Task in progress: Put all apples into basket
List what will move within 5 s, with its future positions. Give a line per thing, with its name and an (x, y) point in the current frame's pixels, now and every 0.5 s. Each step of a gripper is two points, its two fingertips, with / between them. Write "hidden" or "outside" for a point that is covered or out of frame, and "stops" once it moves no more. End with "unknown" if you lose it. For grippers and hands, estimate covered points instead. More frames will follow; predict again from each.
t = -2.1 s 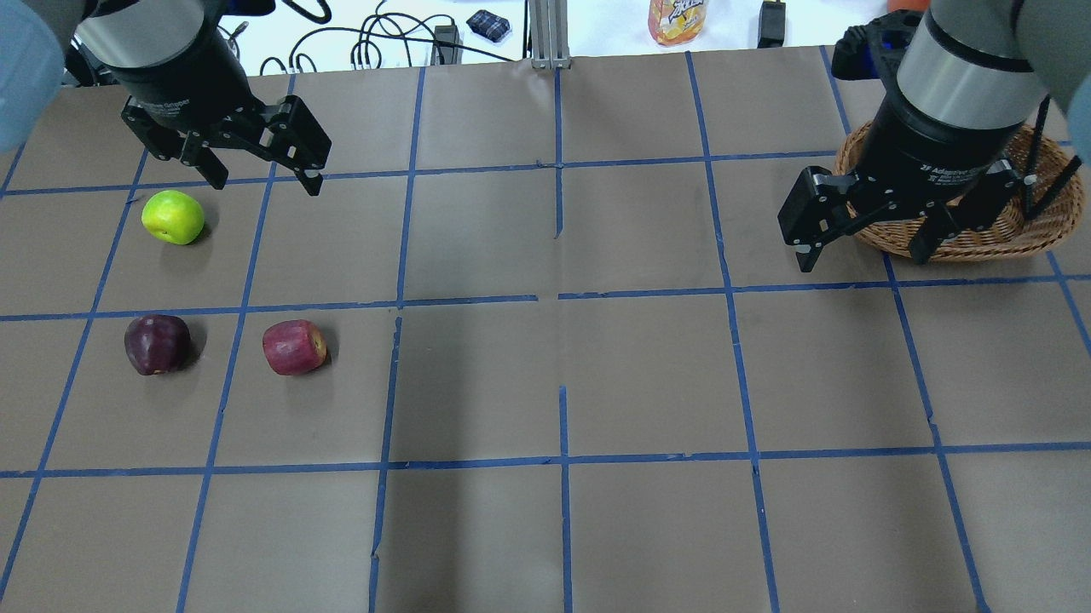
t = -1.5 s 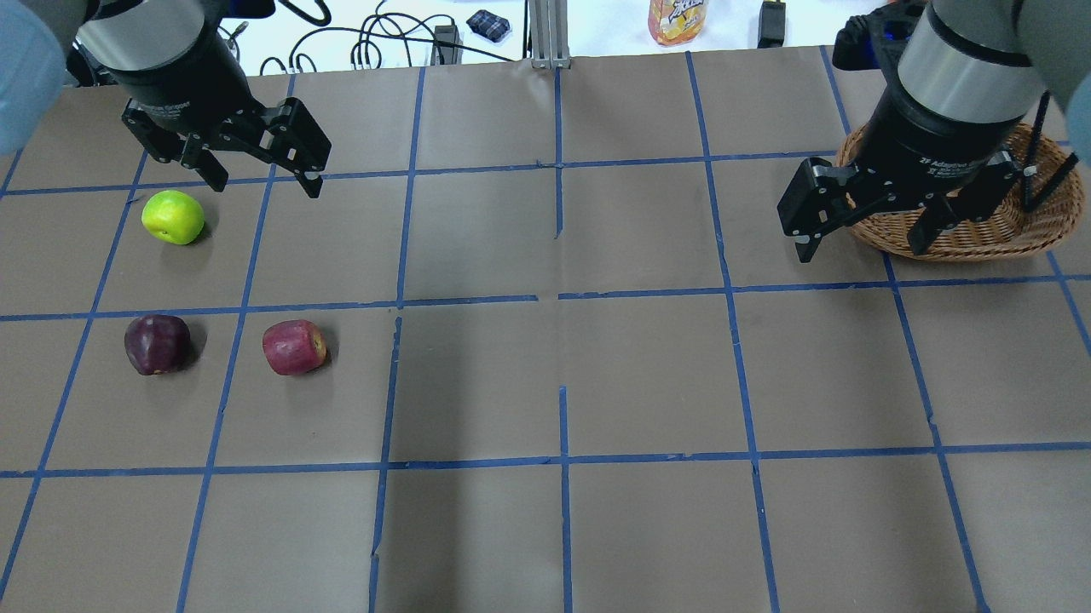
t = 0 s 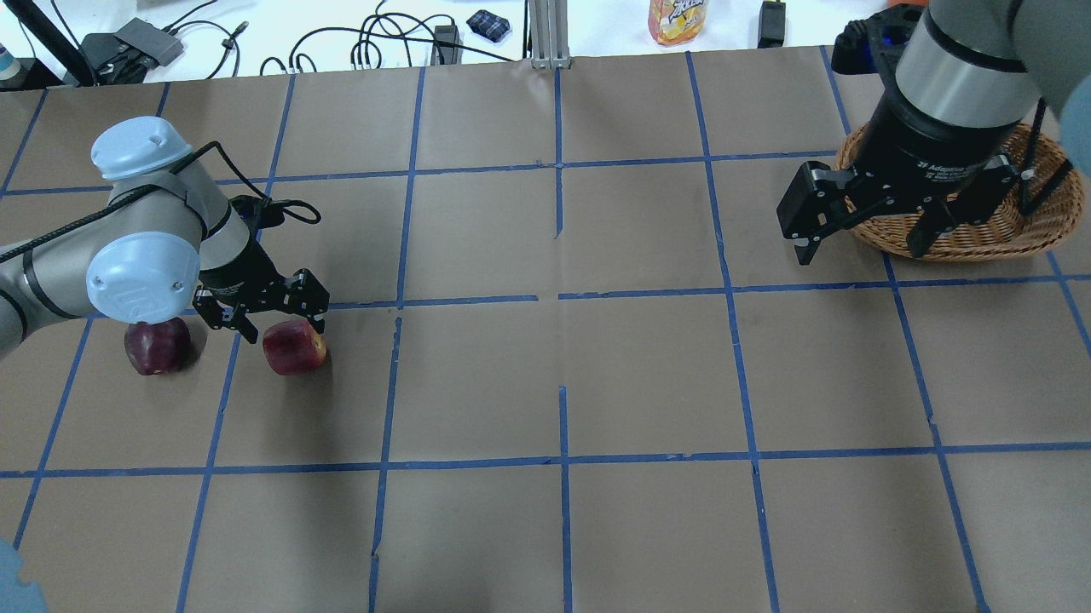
red apple: (295, 346) (294, 348) (310, 341) (429, 304) (495, 294) (556, 284) stops
robot's left gripper: (259, 339)/(320, 329) (254, 352)/(314, 343) (286, 345)/(329, 336) (406, 309)/(450, 295) (525, 296)/(569, 287) (520, 274)/(576, 265) (399, 236)/(464, 228) (164, 244)/(234, 238) (86, 300)/(147, 298) (110, 324)/(165, 323) (132, 351)/(183, 348)
robot's right gripper: (804, 256)/(906, 250) (803, 255)/(905, 249) (804, 254)/(906, 248) (808, 251)/(910, 246) (804, 248)/(906, 244) (813, 239)/(914, 233) (815, 230)/(911, 222) (705, 217)/(782, 216) (611, 227)/(678, 228) (570, 242)/(633, 241) (546, 251)/(606, 254)

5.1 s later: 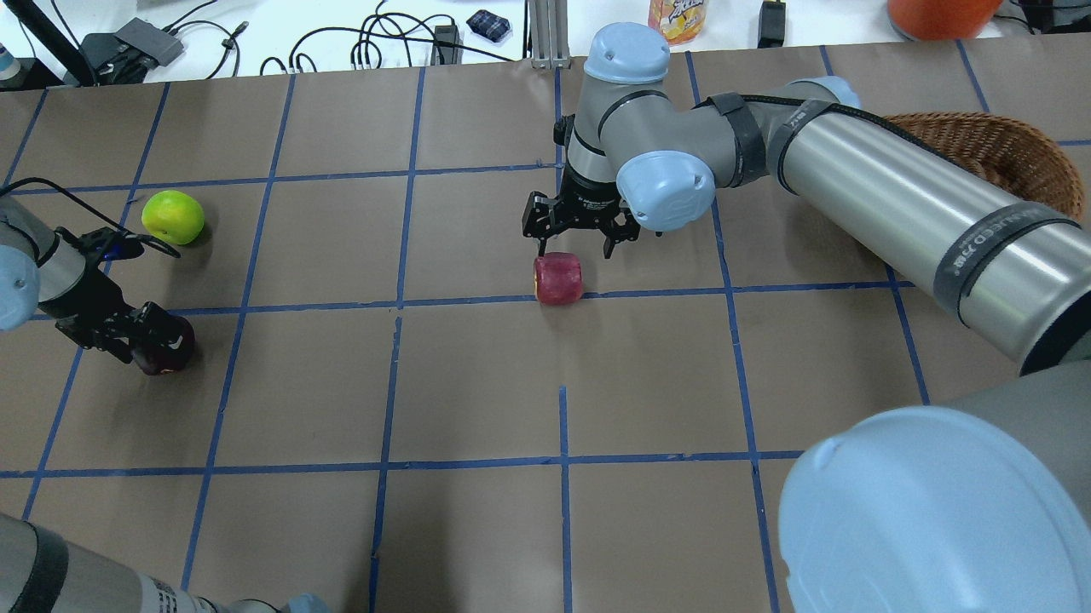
red apple: (557, 278) (557, 278) (557, 278) (564, 273) (666, 217) (805, 144) (929, 146) (970, 181) (960, 195) (952, 203) (957, 209)
dark purple apple: (162, 344) (158, 340) (170, 314) (259, 302) (360, 306) (468, 305) (542, 288) (562, 284) (569, 278) stops
robot's left gripper: (134, 356)/(185, 353) (134, 359)/(182, 356) (150, 330)/(195, 328) (243, 314)/(292, 308) (313, 334)/(364, 322) (446, 322)/(498, 310) (518, 305)/(569, 291) (531, 292)/(587, 278) (467, 244)/(528, 234) (281, 215)/(342, 219) (165, 183)/(224, 195)
robot's right gripper: (544, 252)/(604, 255) (532, 262)/(591, 264) (527, 270)/(585, 270) (539, 273)/(582, 272) (582, 228)/(626, 227) (783, 134)/(832, 140) (906, 138)/(956, 138) (947, 176)/(994, 178) (938, 193)/(983, 197) (921, 192)/(983, 198) (859, 141)/(926, 142)

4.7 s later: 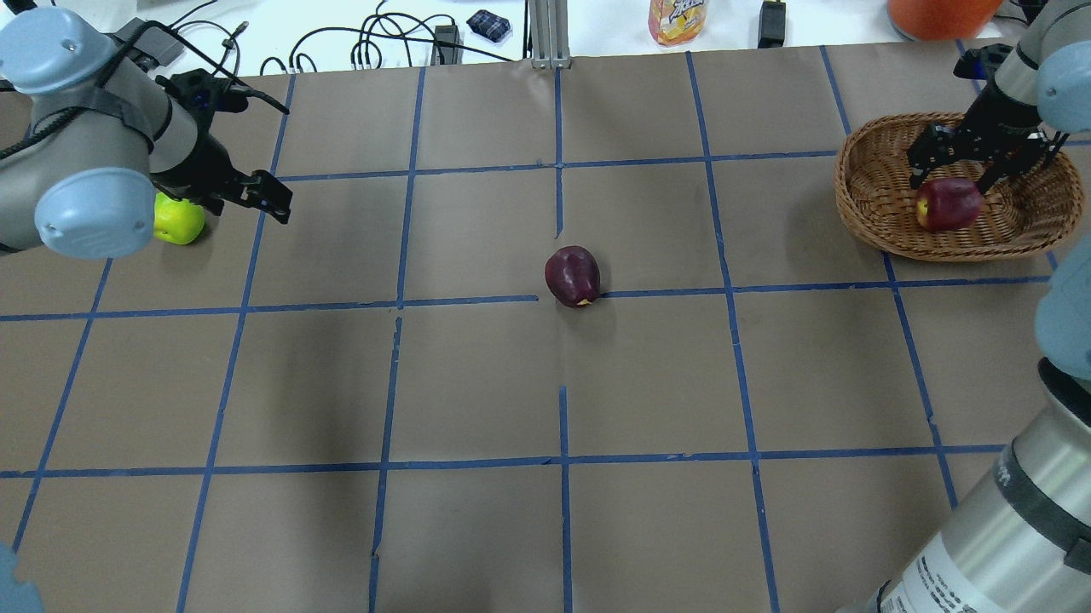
red apple: (949, 203) (961, 212) (968, 218) hidden hidden hidden (968, 218) stops
dark purple apple: (573, 276) (573, 276) (573, 276) (573, 276) (573, 276) (573, 277) (579, 277) (645, 261) (791, 224) (937, 187) (1023, 171)
green apple: (172, 216) (172, 216) (172, 216) (172, 216) (172, 216) (172, 216) (206, 197) (290, 189) (398, 216) (506, 244) (570, 261)
robot's left gripper: (224, 208)/(285, 215) (155, 183)/(211, 195) (134, 195)/(185, 209) (139, 207)/(186, 220) (142, 203)/(189, 216) (149, 211)/(194, 223) (163, 190)/(207, 199) (283, 179)/(333, 178) (425, 205)/(479, 199) (530, 247)/(585, 240) (539, 246)/(598, 234)
robot's right gripper: (914, 183)/(976, 188) (798, 130)/(867, 131) (623, 171)/(688, 170) (559, 212)/(619, 212) (551, 246)/(608, 243) (543, 266)/(600, 261) (555, 285)/(609, 280) (575, 263)/(628, 259) (775, 179)/(836, 184) (962, 152)/(1028, 157) (992, 171)/(1053, 176)

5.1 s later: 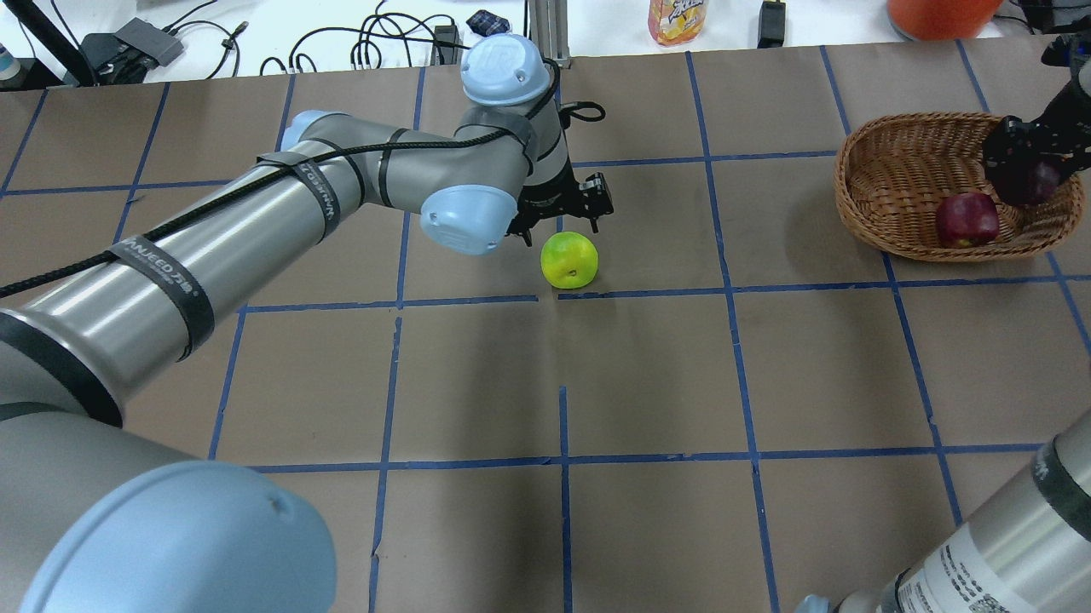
green apple: (569, 261) (561, 259) (561, 259) (561, 259) (561, 259) (561, 259) (561, 259) (561, 259) (564, 256) (655, 192) (810, 142)
robot's left gripper: (532, 239)/(592, 226) (435, 162)/(505, 151) (280, 154)/(366, 153) (228, 190)/(316, 191) (220, 199)/(309, 198) stops
robot's right gripper: (993, 173)/(1053, 179) (993, 180)/(1060, 187) (965, 150)/(1036, 155) (770, 136)/(836, 146) (593, 180)/(653, 198) (550, 216)/(610, 229) (535, 241)/(594, 252) (534, 249)/(591, 259) (537, 251)/(589, 261) (607, 187)/(662, 198) (791, 122)/(855, 127)

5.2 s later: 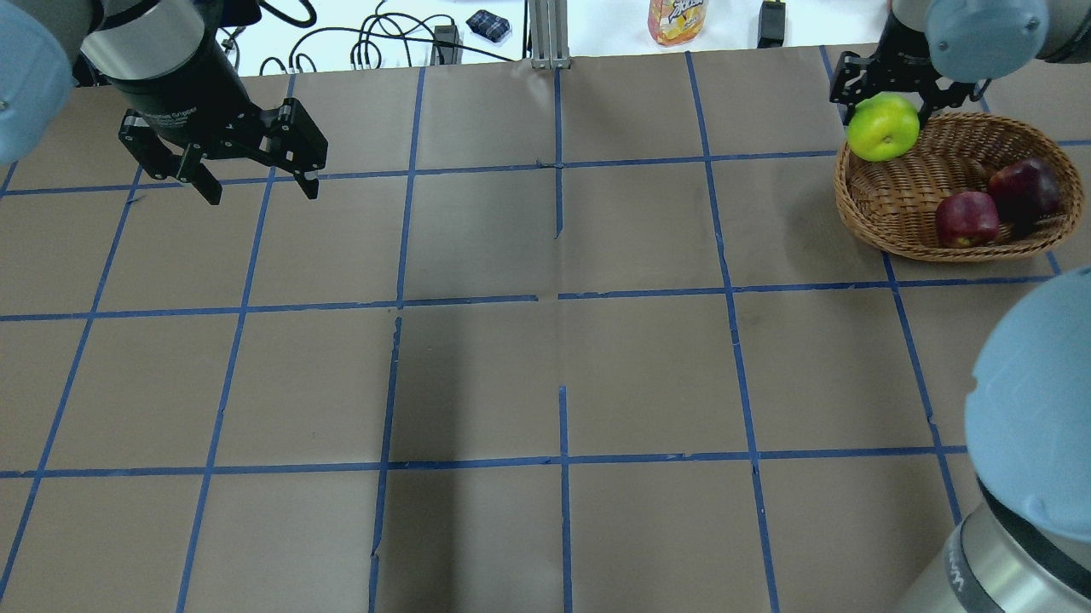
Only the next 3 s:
green apple: (883, 128) (890, 174) (894, 196) (894, 205) stops
robot's right gripper: (850, 121)/(915, 125) (888, 151)/(951, 157) (892, 151)/(963, 157) (912, 143)/(998, 154) (887, 162)/(989, 182) (780, 230)/(877, 244) (763, 245)/(861, 256)

